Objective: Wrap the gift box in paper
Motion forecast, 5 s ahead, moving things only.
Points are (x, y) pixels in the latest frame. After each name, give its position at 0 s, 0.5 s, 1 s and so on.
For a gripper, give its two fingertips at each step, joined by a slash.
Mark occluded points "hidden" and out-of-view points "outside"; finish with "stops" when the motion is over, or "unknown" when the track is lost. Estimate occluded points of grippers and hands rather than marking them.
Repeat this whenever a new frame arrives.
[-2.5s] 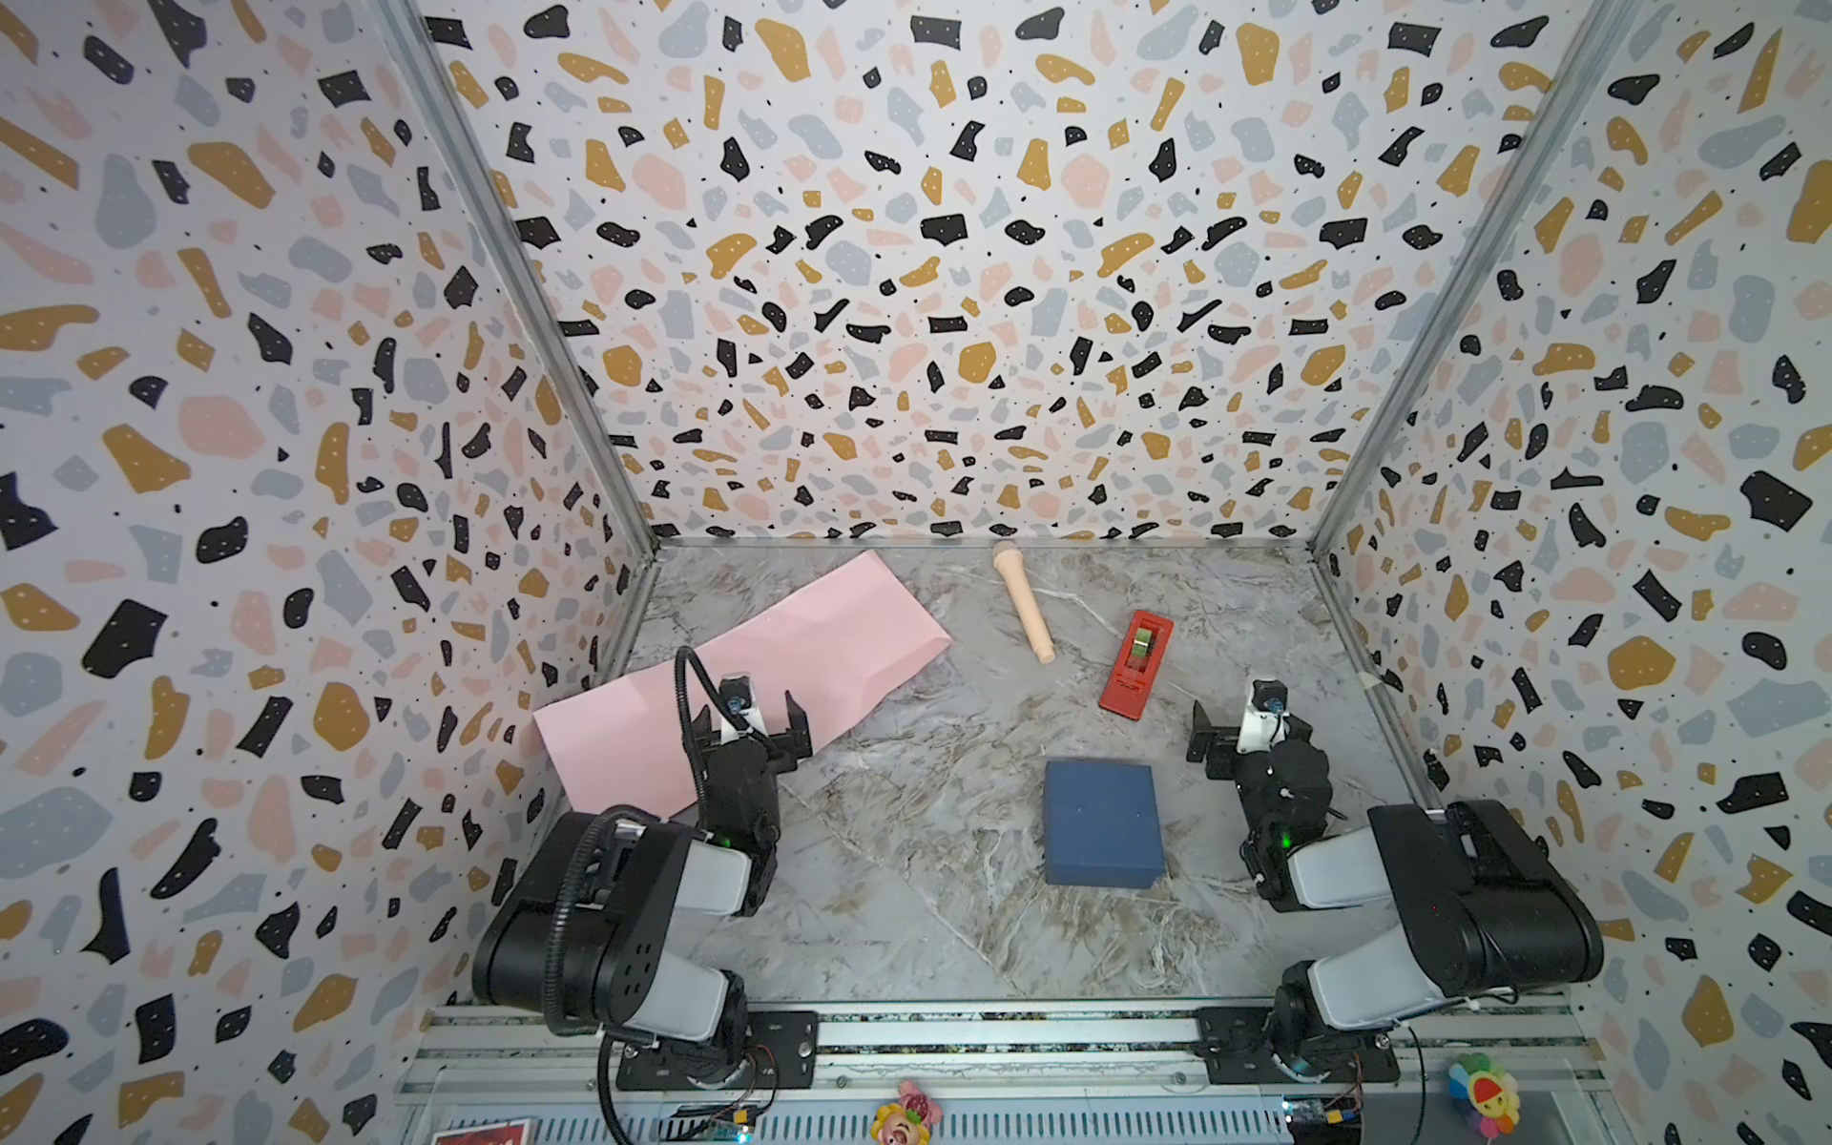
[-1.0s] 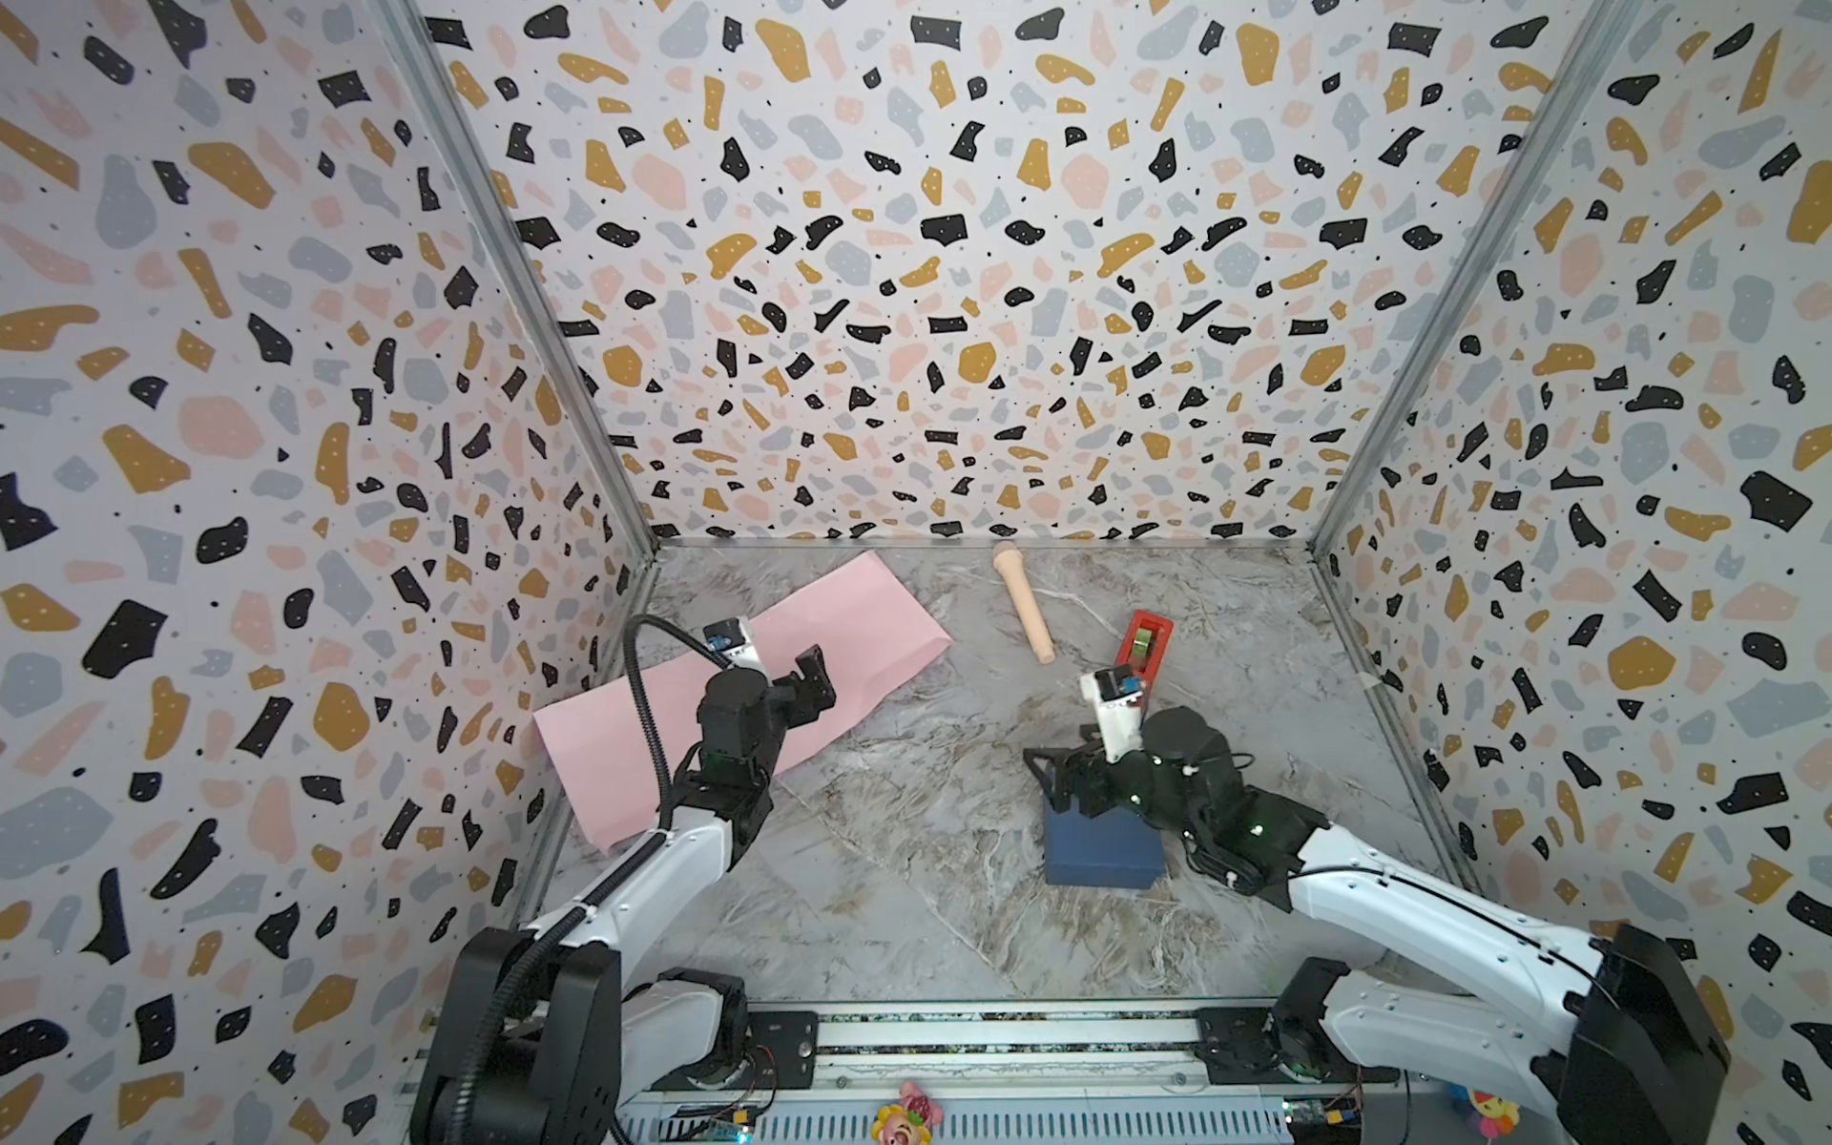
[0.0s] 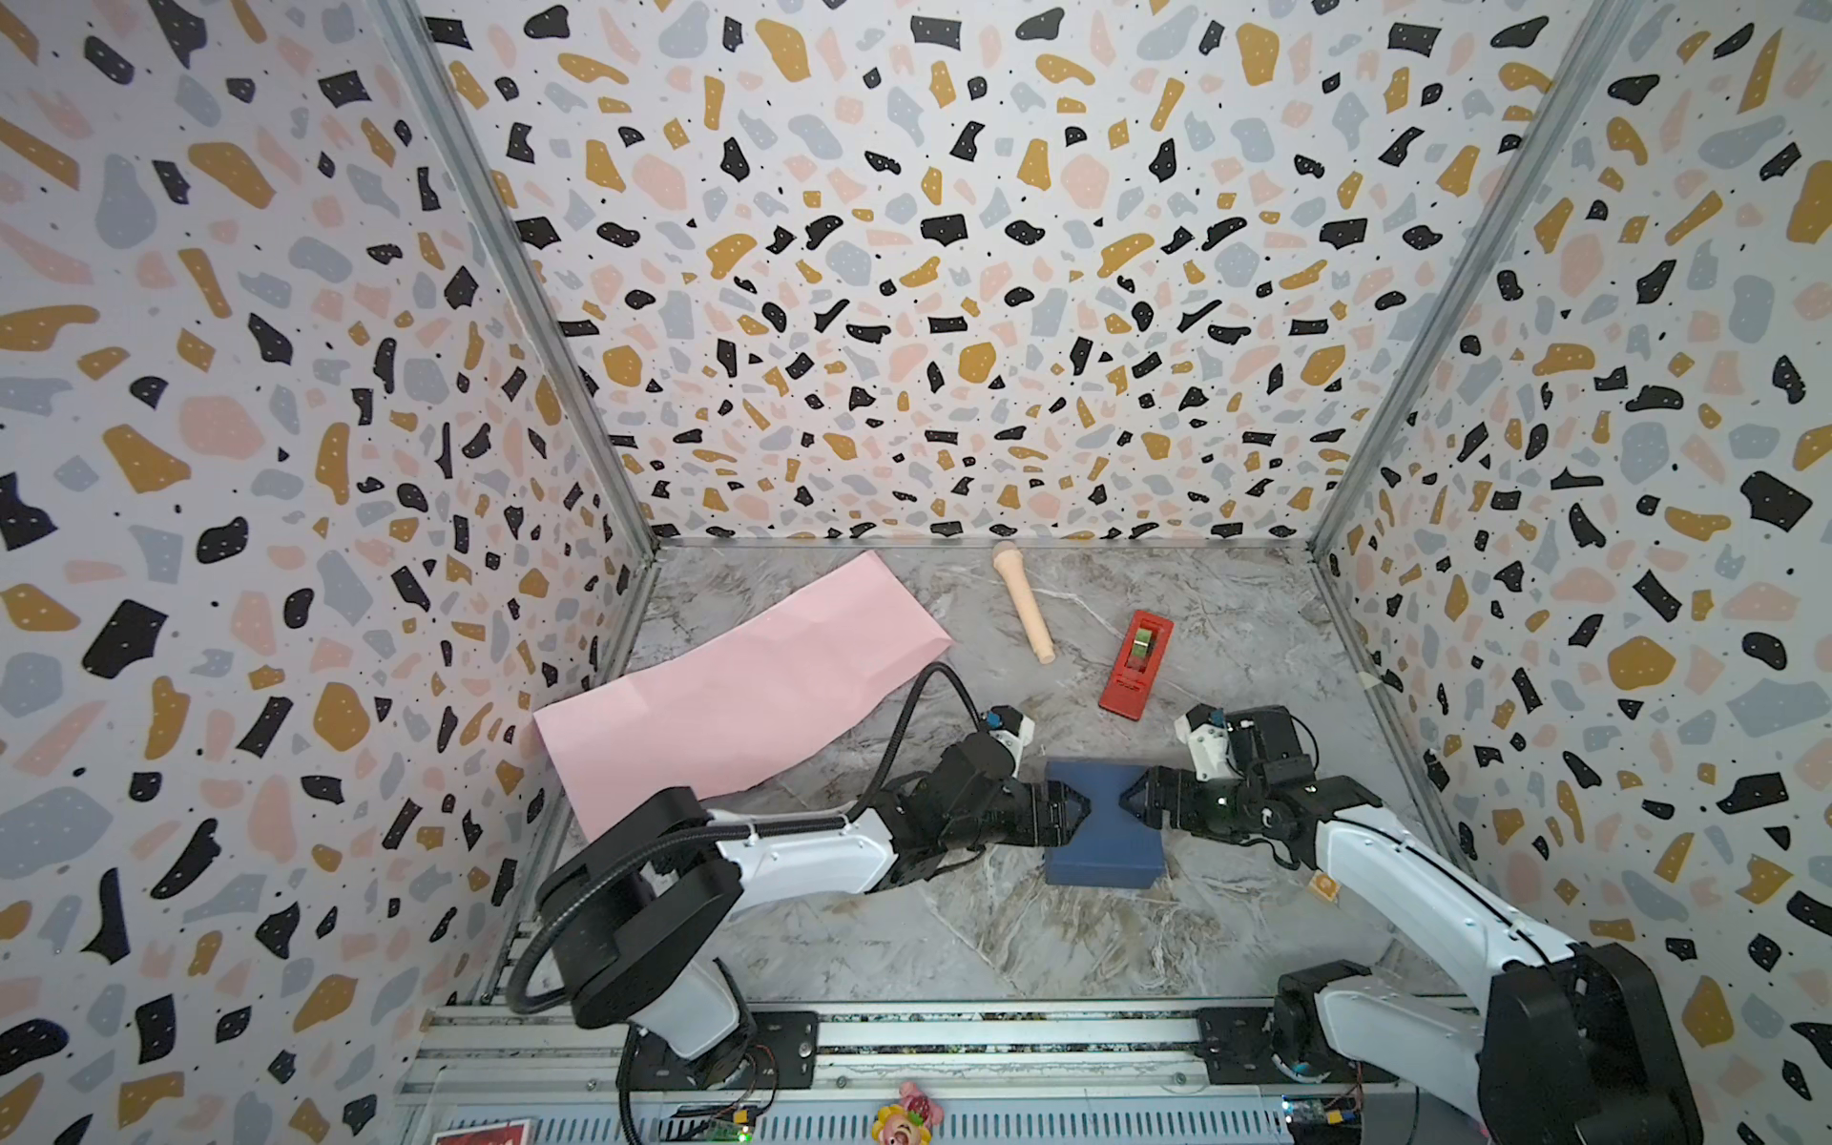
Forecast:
blue gift box: (1102, 822) (1087, 811) (1035, 736) (1005, 690) stops
pink and purple wrapping paper: (741, 698) (741, 698) (741, 698) (741, 698) (741, 698) (741, 698) (738, 698) (736, 701) (807, 722) (870, 752) (925, 794)
robot's left gripper: (1035, 801)/(1087, 804) (1033, 798)/(1076, 795) (976, 716)/(1015, 707) (952, 663)/(995, 652) (875, 627)/(928, 630) (863, 668)/(907, 691) (877, 662)/(900, 677) (884, 659)/(884, 660) (897, 645)/(897, 645) (990, 808)/(990, 808) (1084, 879)/(1084, 879)
robot's right gripper: (1122, 795)/(1170, 808) (1093, 789)/(1127, 799) (1033, 707)/(1063, 717) (1012, 645)/(1049, 652) (1055, 625)/(1098, 630) (1081, 667)/(1122, 674) (1080, 676)/(1121, 684) (1080, 682)/(1120, 690) (1094, 689)/(1134, 698) (1128, 647)/(1165, 662) (1157, 637)/(1198, 658)

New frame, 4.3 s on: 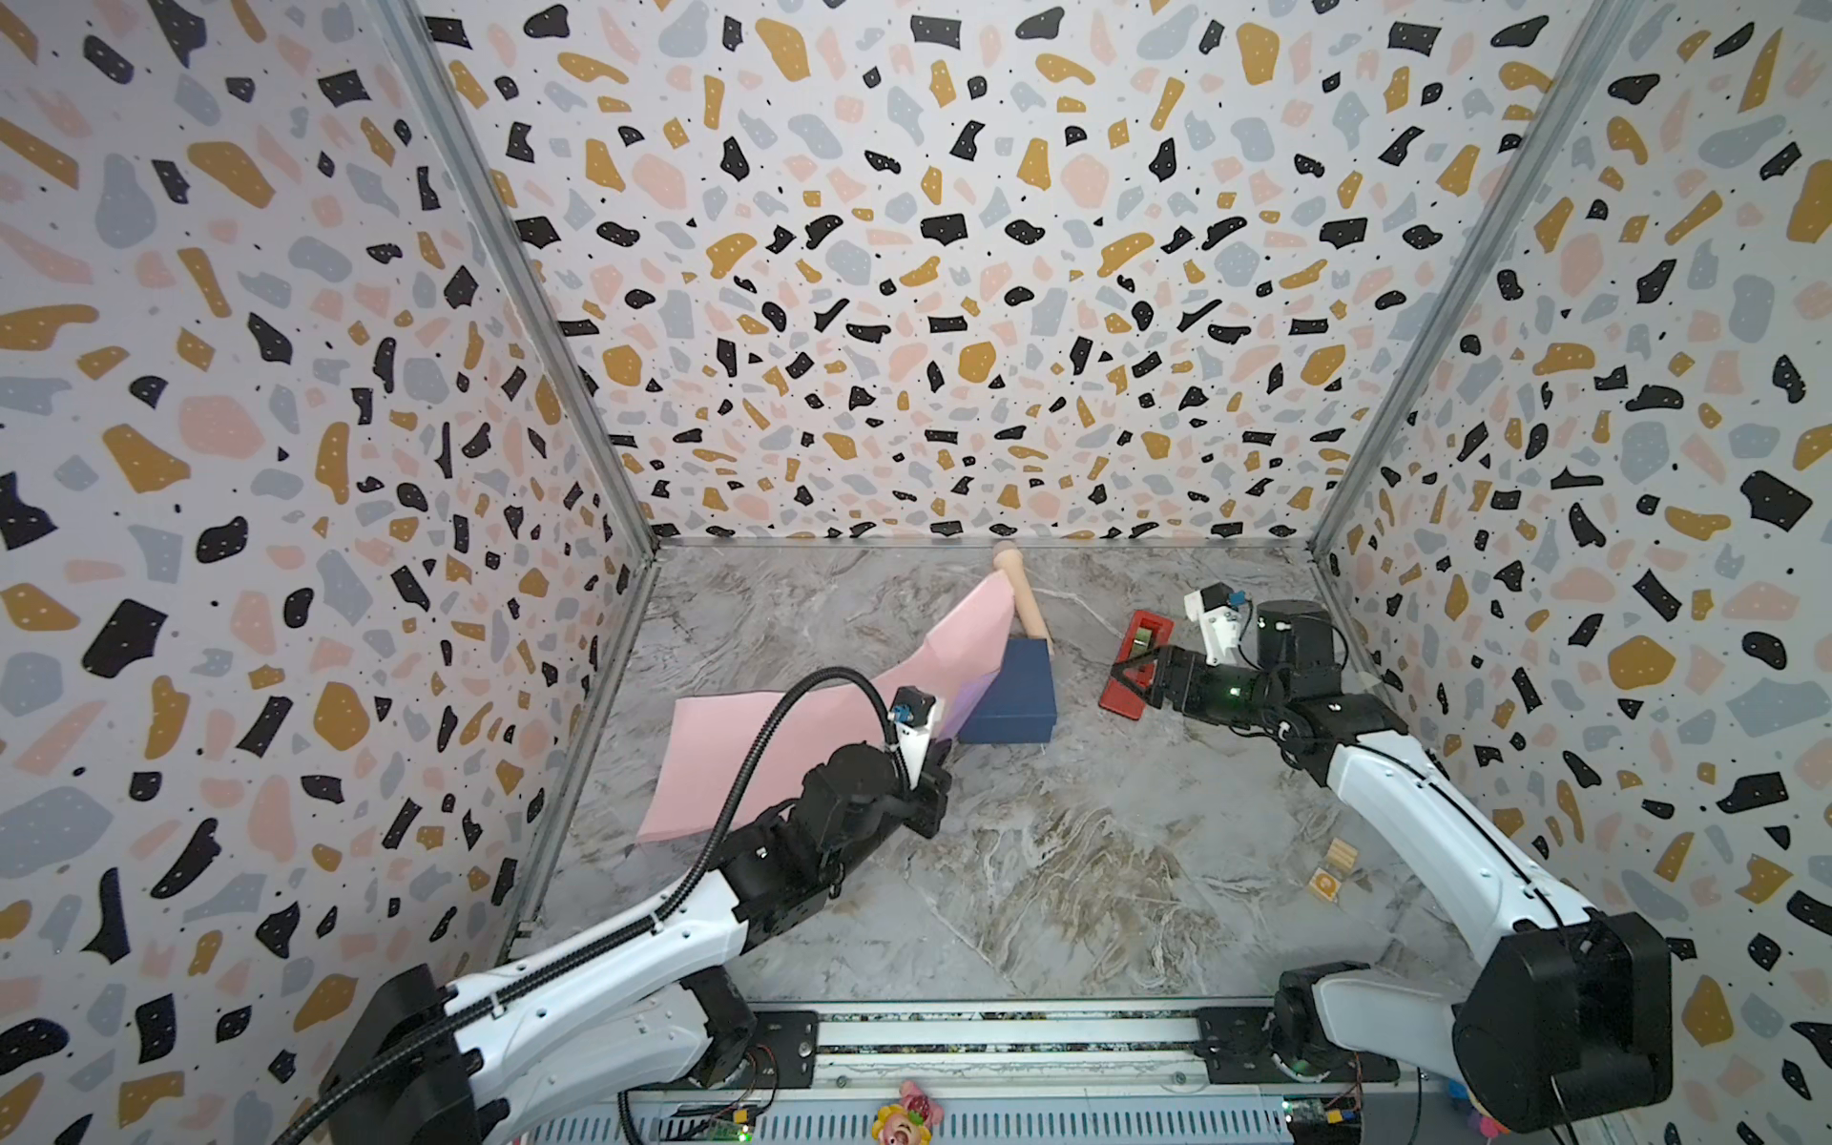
pink and purple wrapping paper: (844, 733) (899, 775) (954, 817) (1005, 856) (1006, 857) (1008, 856) (1014, 850) stops
robot's left gripper: (950, 741)/(950, 741) (1042, 878)/(1042, 878) (1107, 891)/(1107, 891) (1146, 893)/(1146, 893) (1120, 882)/(1131, 915) (1012, 811)/(1049, 843) (888, 806)/(928, 806) (913, 791)/(951, 792) (907, 771)/(955, 773) (935, 679)/(984, 671) (953, 699)/(1000, 688)
robot's right gripper: (1114, 670)/(1150, 683) (1140, 637)/(1180, 654) (1167, 638)/(1211, 660) (1169, 648)/(1215, 670) (1160, 673)/(1205, 695) (1101, 753)/(1144, 765) (1093, 793)/(1133, 803) (1121, 783)/(1156, 797) (1110, 763)/(1151, 775) (1041, 684)/(1082, 692) (1018, 688)/(1052, 699)

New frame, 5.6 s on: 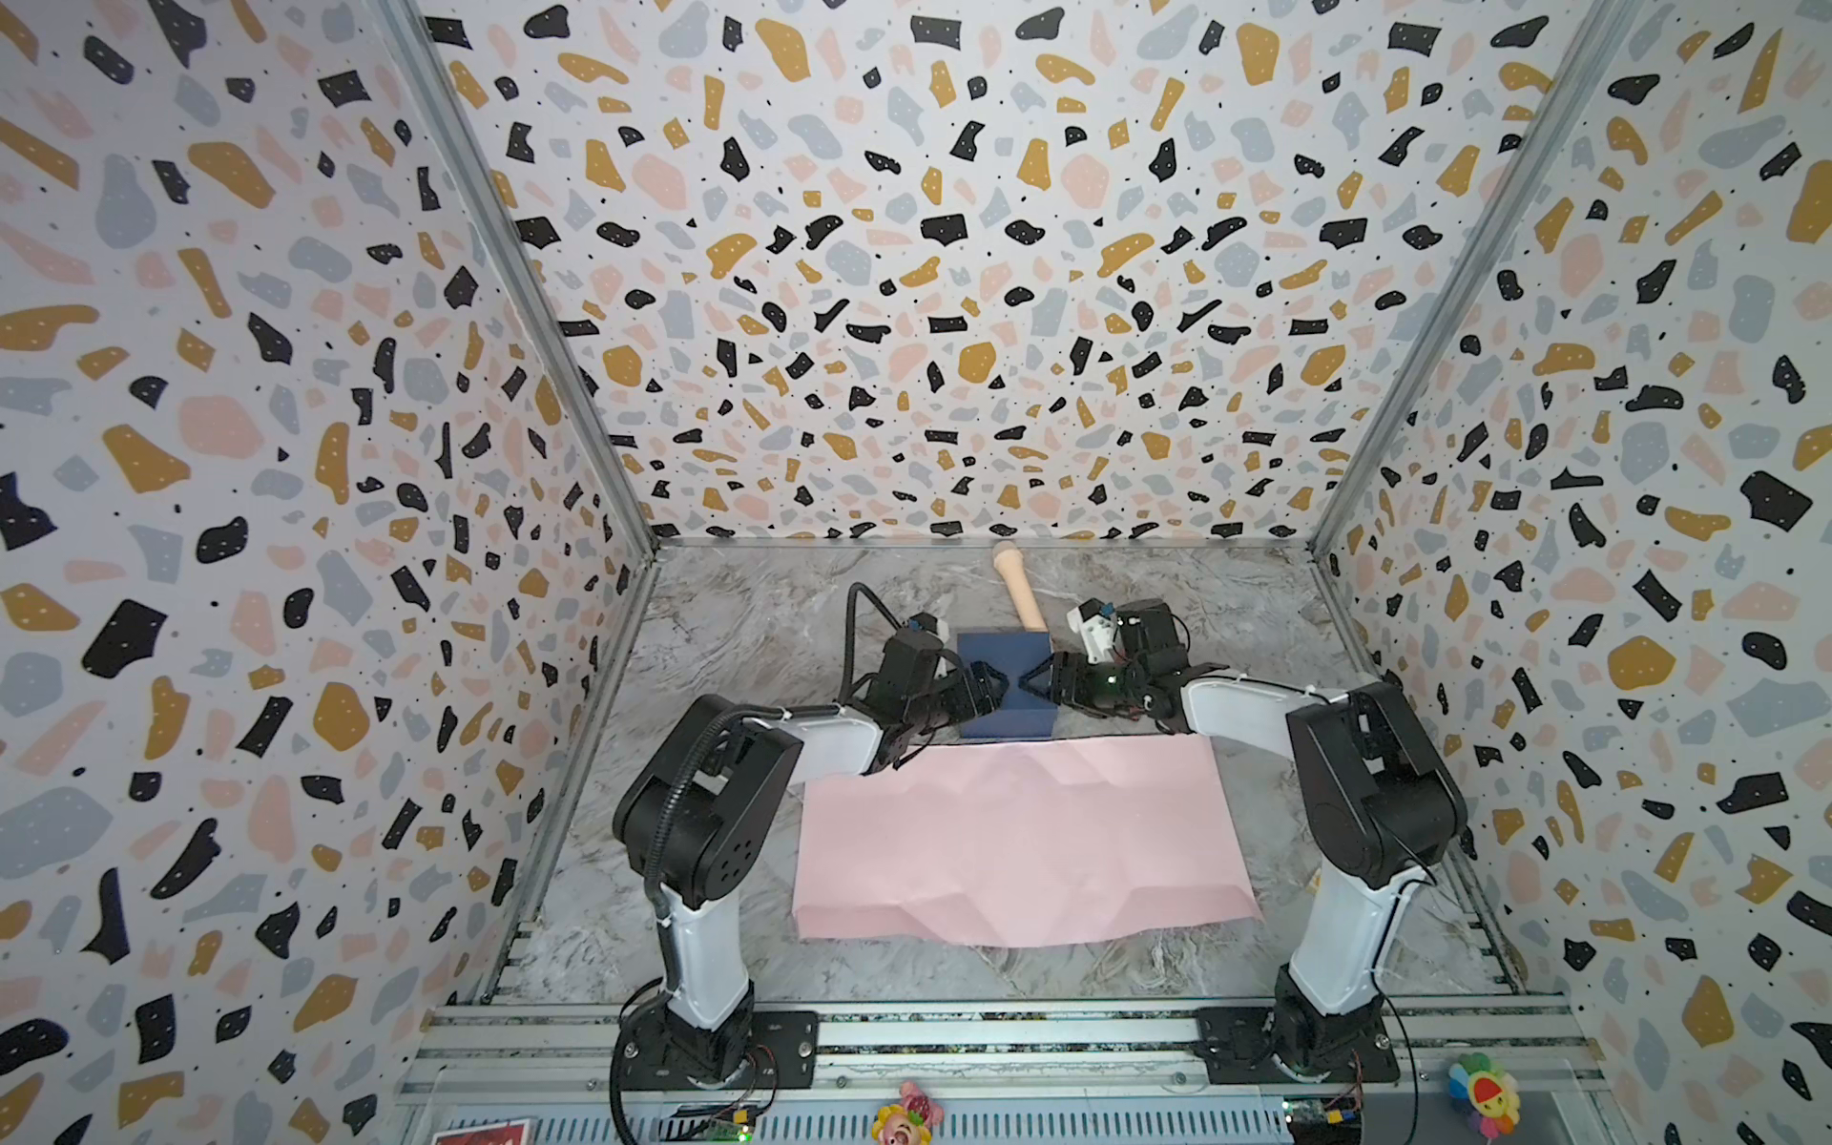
blue gift box: (1005, 684) (1028, 673) (1024, 763) (1020, 809) stops
robot's left gripper: (966, 695)/(1008, 681) (991, 690)/(1036, 678) (989, 783)/(1037, 774) (976, 829)/(1023, 817) (976, 840)/(1023, 829) (974, 840)/(1023, 831) (972, 839)/(1023, 831) (973, 835)/(1024, 828) (972, 832)/(1024, 825) stops
robot's right gripper: (1019, 679)/(1045, 689) (1044, 665)/(1070, 674) (1049, 757)/(1075, 765) (1036, 814)/(1064, 824) (1036, 819)/(1065, 829) (1035, 824)/(1065, 834) (1032, 825)/(1063, 835) (1033, 824)/(1064, 833) (1031, 818)/(1062, 828) (1030, 817)/(1061, 827) (1032, 802)/(1074, 815)

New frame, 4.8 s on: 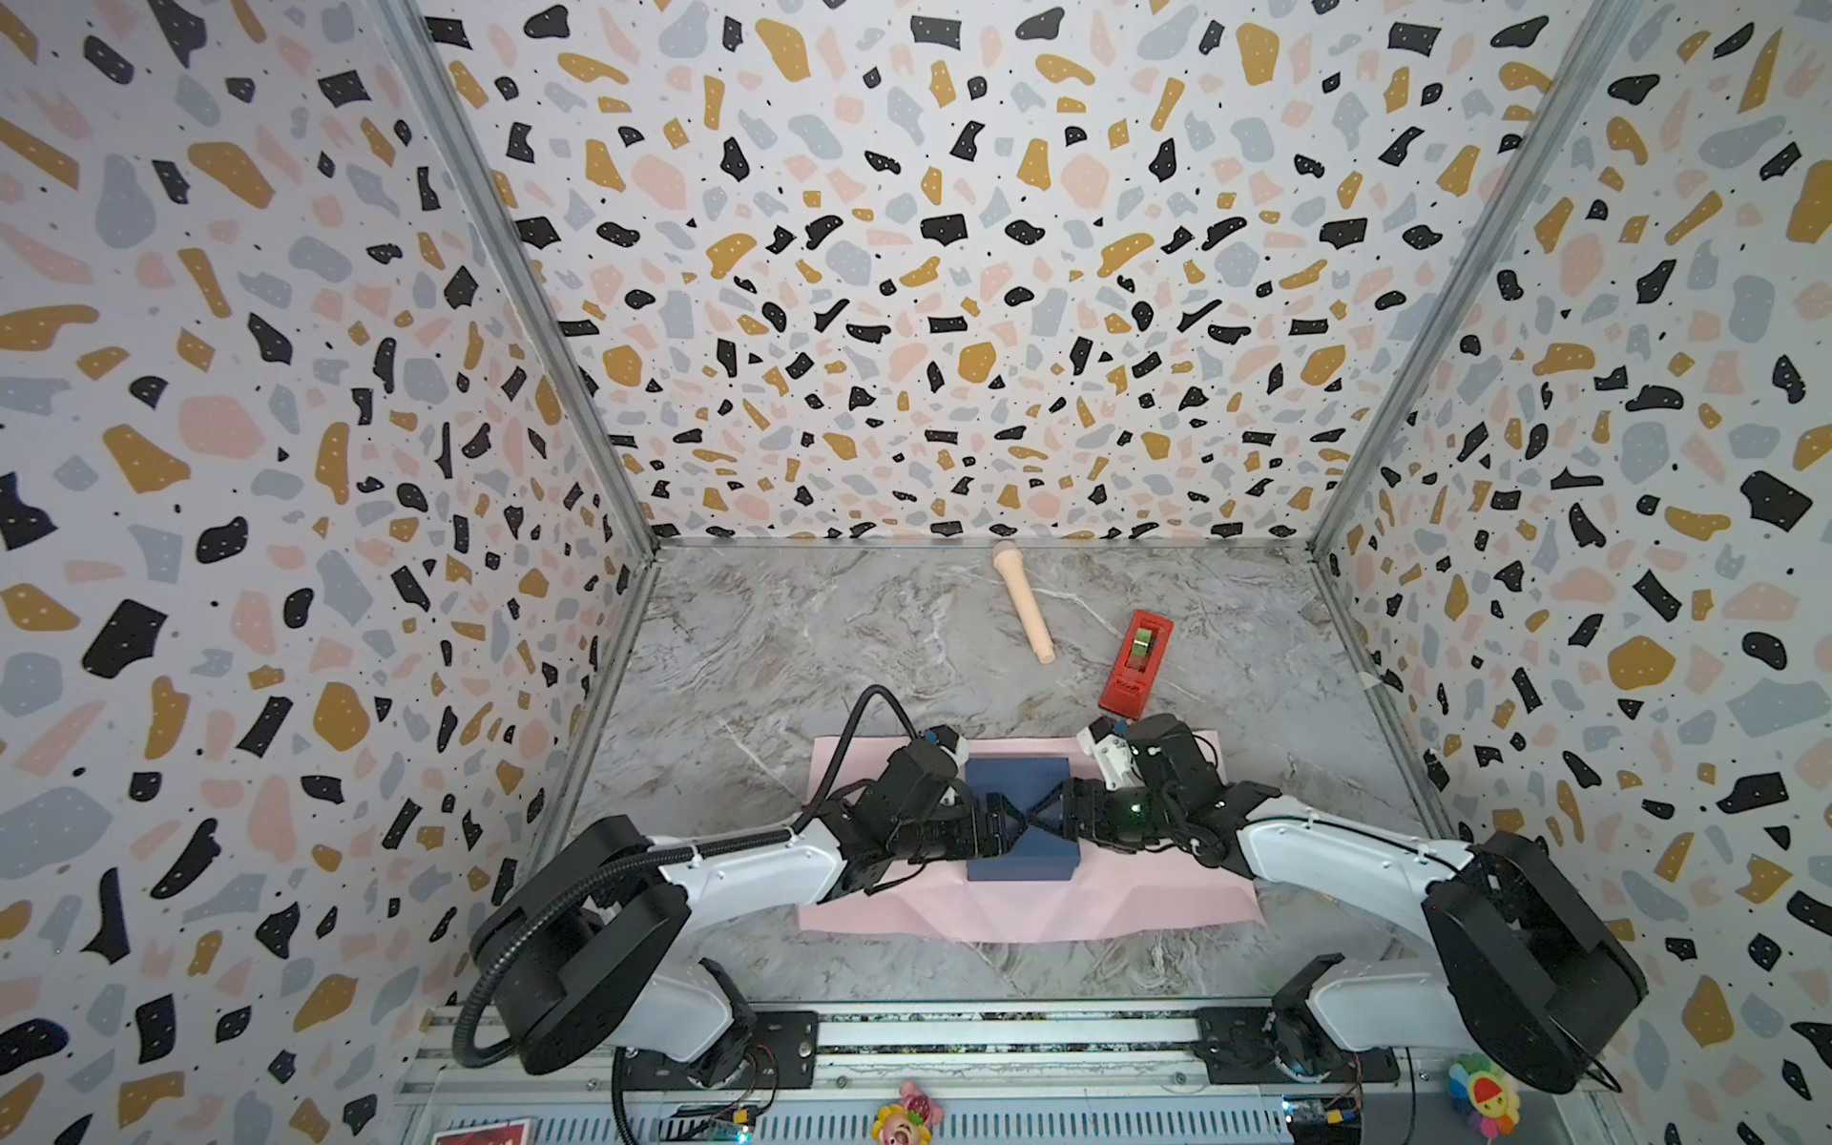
blue gift box: (1019, 819) (1025, 816) (1025, 816) (1025, 816) (1000, 804) (976, 793) stops
pink and purple wrapping paper: (1025, 839) (1028, 836) (1028, 836) (1028, 836) (1005, 824) (982, 813) stops
robot's left gripper: (972, 829)/(1025, 823) (960, 796)/(1017, 792) (919, 781)/(957, 772) (895, 791)/(929, 782) (851, 773)/(885, 762) (856, 754)/(902, 744) (905, 821)/(967, 842) (904, 843)/(968, 869) (912, 823)/(974, 846) stops
robot's right gripper: (1028, 814)/(1064, 826) (1063, 763)/(1107, 776) (1094, 783)/(1133, 795) (1092, 790)/(1122, 799) (1049, 775)/(1075, 781) (1055, 780)/(1082, 782) (1064, 807)/(1091, 811) stops

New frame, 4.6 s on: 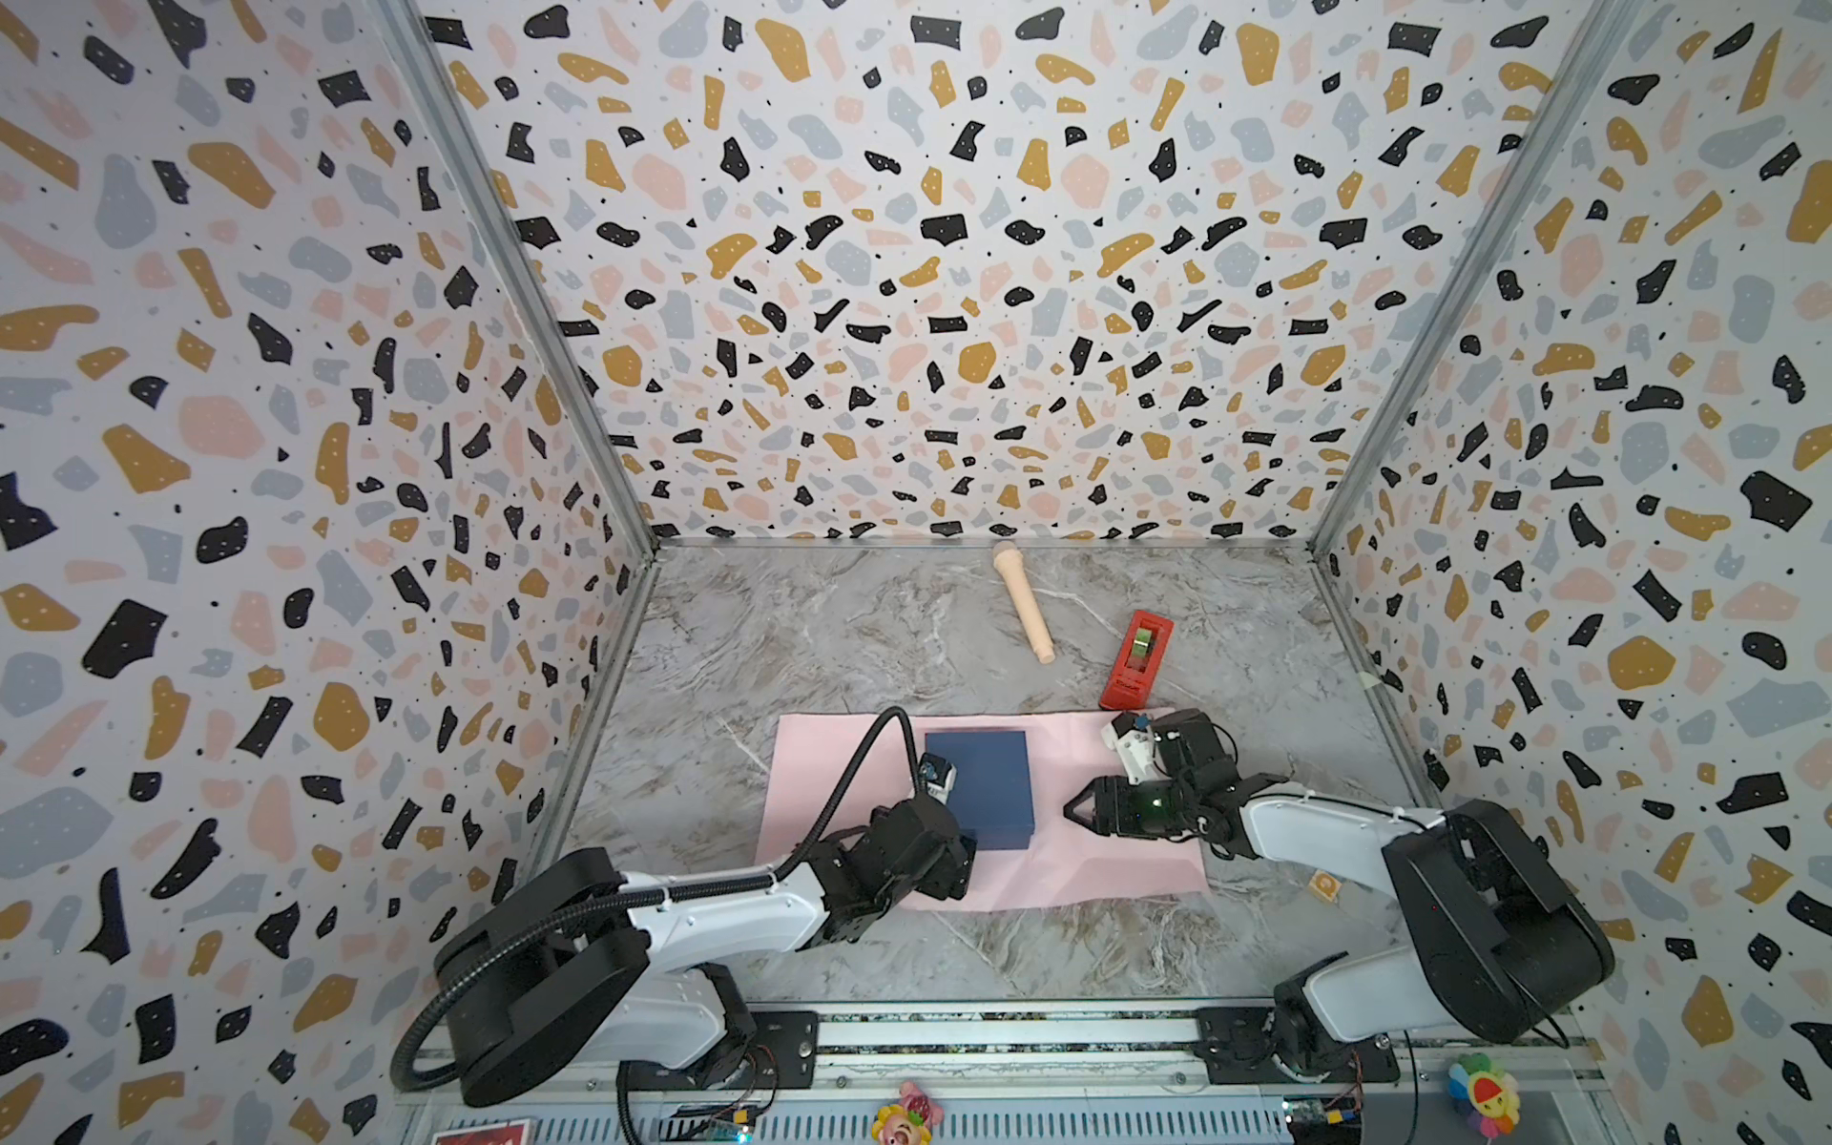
robot's left gripper: (918, 822)/(974, 842) (917, 820)/(972, 839) (917, 819)/(971, 838) (917, 822)/(974, 841) (919, 805)/(984, 827) (945, 773)/(1008, 789) (949, 773)/(1011, 790) (948, 760)/(1009, 774) (952, 763)/(1013, 777) (955, 762)/(1015, 776) (971, 773)/(1028, 781)
robot's right gripper: (1064, 809)/(1090, 813) (1064, 809)/(1090, 813) (1064, 809)/(1090, 813) (1064, 808)/(1091, 813) (1090, 767)/(1137, 773) (1141, 799)/(1199, 819) (1132, 838)/(1183, 861) (1141, 828)/(1170, 844) (1154, 827)/(1179, 841) (1164, 830)/(1169, 833) (1133, 816)/(1133, 816)

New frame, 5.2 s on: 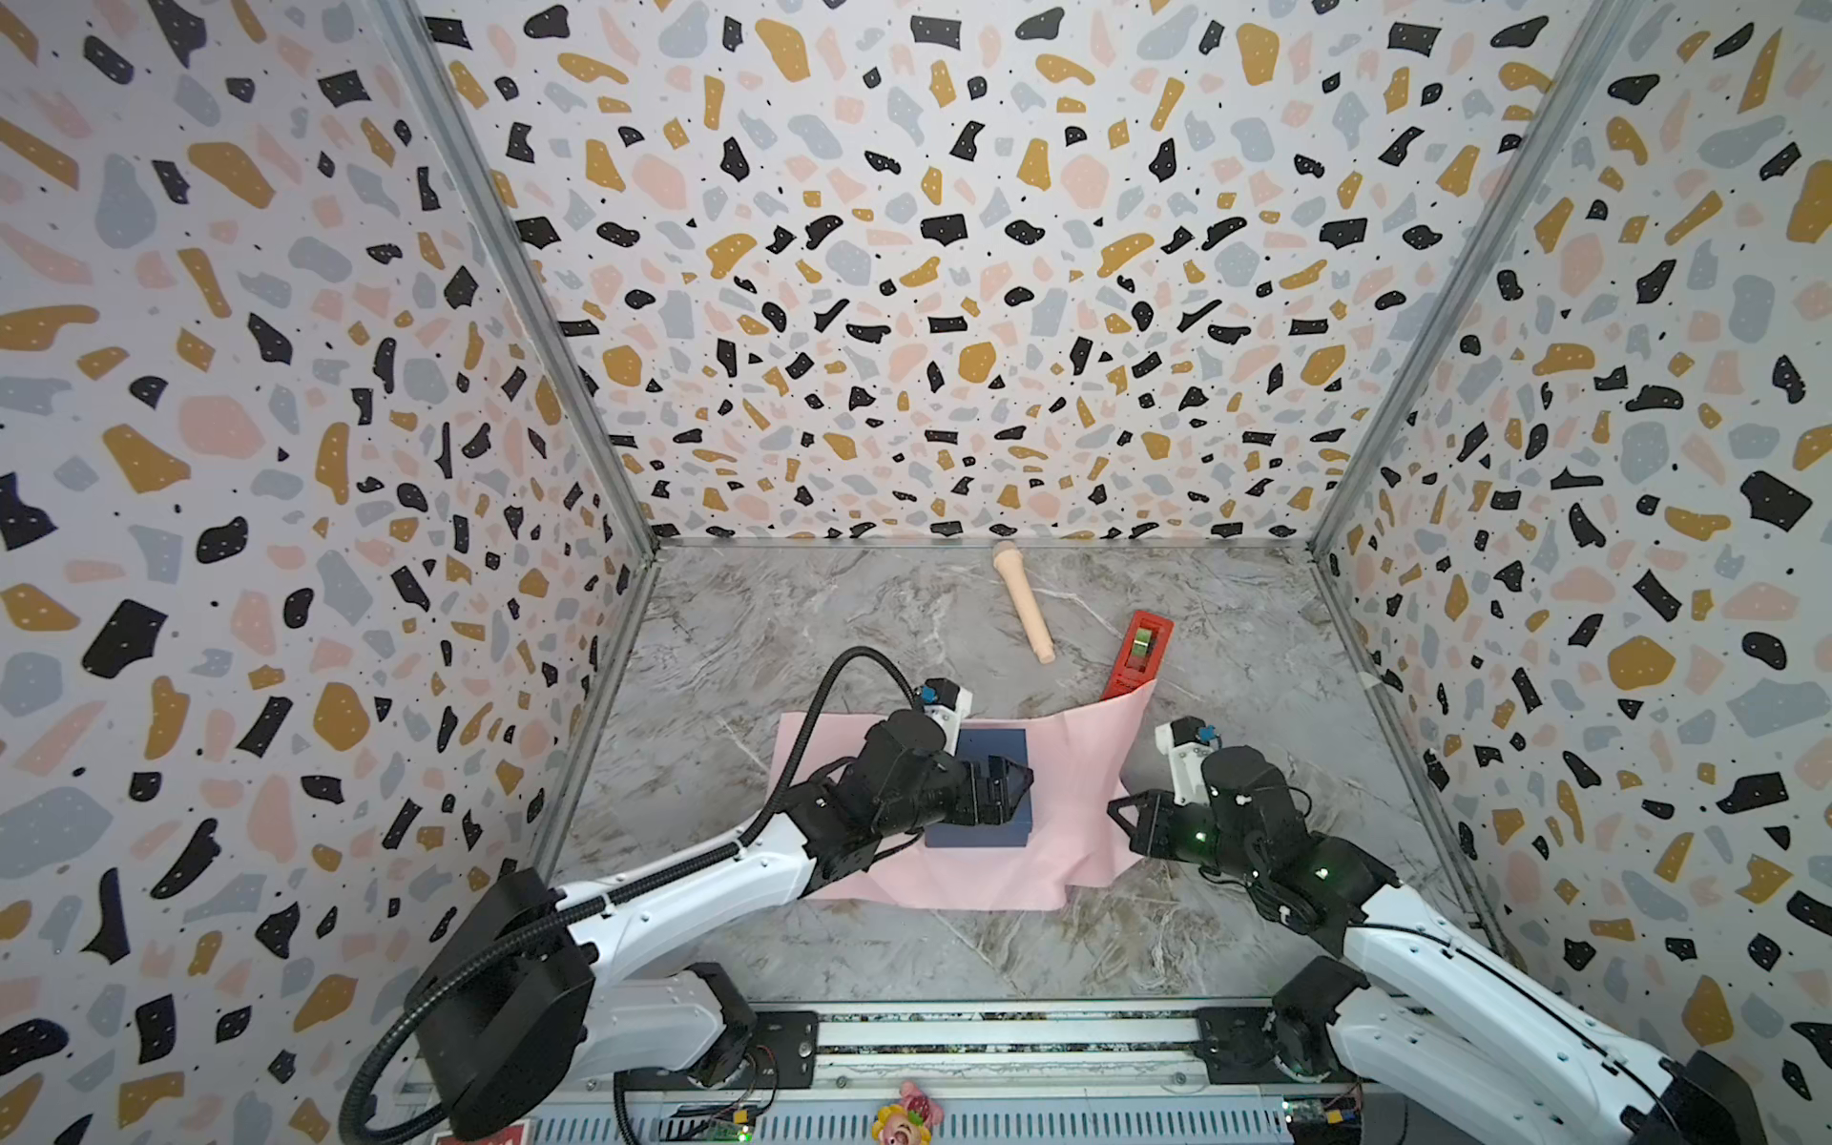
pink and purple wrapping paper: (965, 804) (934, 804) stops
robot's left gripper: (976, 772)/(1032, 776) (983, 757)/(1031, 748) (1005, 747)/(1039, 741) (1013, 749)/(1022, 748) (997, 742)/(997, 742) (954, 755)/(954, 755) (945, 755)/(945, 755) (938, 757)/(938, 757) (910, 756)/(938, 756) (918, 779)/(954, 778) (933, 785)/(950, 784)
robot's right gripper: (1107, 808)/(1107, 808) (1044, 809)/(1044, 809) (1020, 819)/(1020, 819) (1008, 823)/(1008, 823) (1006, 808)/(1030, 804) (1022, 784)/(1063, 782) (997, 777)/(1042, 777) stops

